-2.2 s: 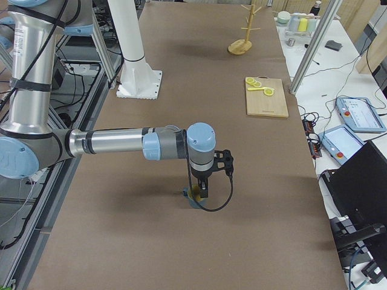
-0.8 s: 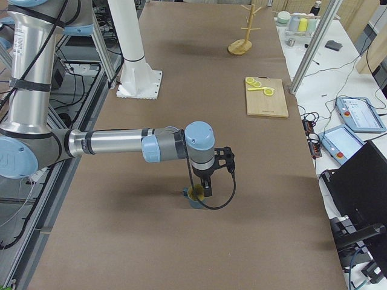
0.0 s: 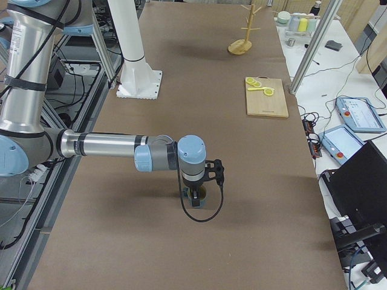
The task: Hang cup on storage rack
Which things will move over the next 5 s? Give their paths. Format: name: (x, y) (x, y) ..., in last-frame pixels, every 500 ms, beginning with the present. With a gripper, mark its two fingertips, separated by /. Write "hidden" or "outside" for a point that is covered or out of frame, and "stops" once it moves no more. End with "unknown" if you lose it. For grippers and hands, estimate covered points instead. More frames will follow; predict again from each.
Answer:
blue cup with yellow interior: (195, 197) (195, 197) (195, 197) (196, 196) (203, 190) (219, 177) (235, 164) (234, 139) (233, 115) (231, 95) (227, 88)
robot's right gripper: (193, 182)/(195, 203) (193, 190)/(195, 210) (197, 195)/(198, 212) (198, 199)/(199, 206) (203, 197)/(203, 198) (216, 186)/(216, 186) (231, 168)/(230, 169) (240, 141)/(239, 142) (235, 114)/(235, 114) (225, 94)/(225, 94) (220, 82)/(219, 82)

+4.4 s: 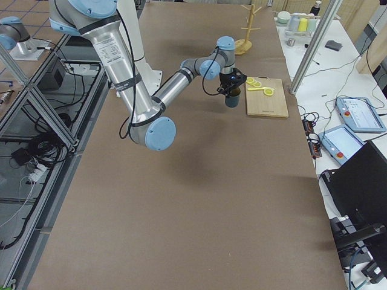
blue cup with yellow interior: (232, 97) (228, 90) (224, 83) (221, 80) (218, 82) (216, 83) (216, 83) (216, 83) hidden hidden hidden
robot's left gripper: outside outside outside outside outside outside outside outside outside outside outside/(218, 3)
robot's right gripper: (228, 98)/(228, 98) (220, 85)/(219, 85) (219, 78)/(218, 78) (213, 78)/(213, 78) (212, 79)/(211, 79) (218, 72)/(207, 74) (222, 68)/(210, 72) (226, 82)/(216, 90) (229, 109)/(224, 120) (226, 140)/(225, 154) (212, 176)/(213, 195)

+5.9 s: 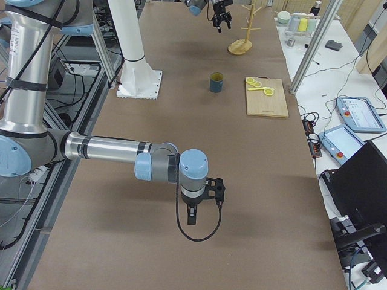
blue cup with yellow interior: (216, 83) (216, 83) (216, 83) (216, 83) (216, 83) (216, 83) (216, 83) (216, 82) (216, 81) (219, 78) (224, 72)
robot's left gripper: (228, 30)/(219, 33) (227, 50)/(218, 54) (219, 67)/(210, 71) (218, 73)/(211, 77) (219, 77)/(214, 80) (221, 79)/(216, 82) (221, 80)/(217, 82) (220, 80)/(218, 82) (220, 81)/(219, 81) (221, 79)/(220, 80) (224, 75)/(224, 75)

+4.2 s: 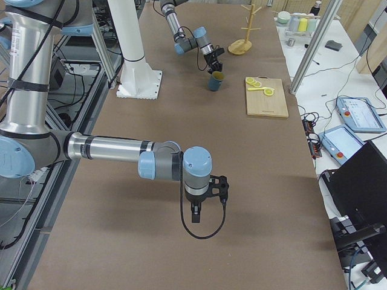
blue cup with yellow interior: (216, 81) (221, 75) (227, 69) (237, 55) (247, 41) (253, 31) (257, 24) (256, 20) (255, 19) stops
robot's left gripper: (220, 80)/(219, 81) (222, 78)/(222, 78) (226, 73)/(225, 73) (231, 66)/(231, 65) (239, 54)/(240, 53) (249, 40)/(249, 40) (251, 34)/(252, 34) (252, 29)/(252, 28) (250, 27)/(250, 27) stops

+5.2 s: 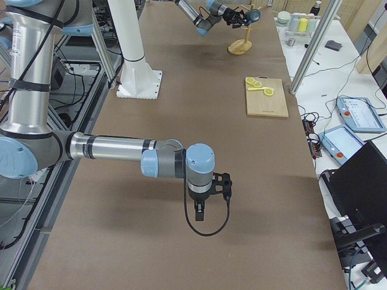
robot's left gripper: (247, 27)/(247, 26) (247, 27)/(247, 26) (243, 31)/(249, 22) (240, 28)/(247, 16) (234, 20)/(241, 8) (227, 13)/outside (222, 15)/(228, 2) (219, 16)/(223, 3) (216, 14)/(216, 2) (217, 12)/(213, 3) (217, 8)/(210, 4)

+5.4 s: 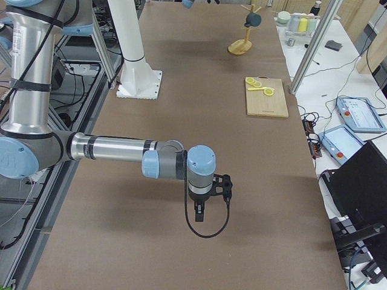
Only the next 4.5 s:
robot's left gripper: (218, 5)/(210, 4) outside/(215, 2) outside/(220, 1) outside outside outside outside outside outside outside/(206, 2)

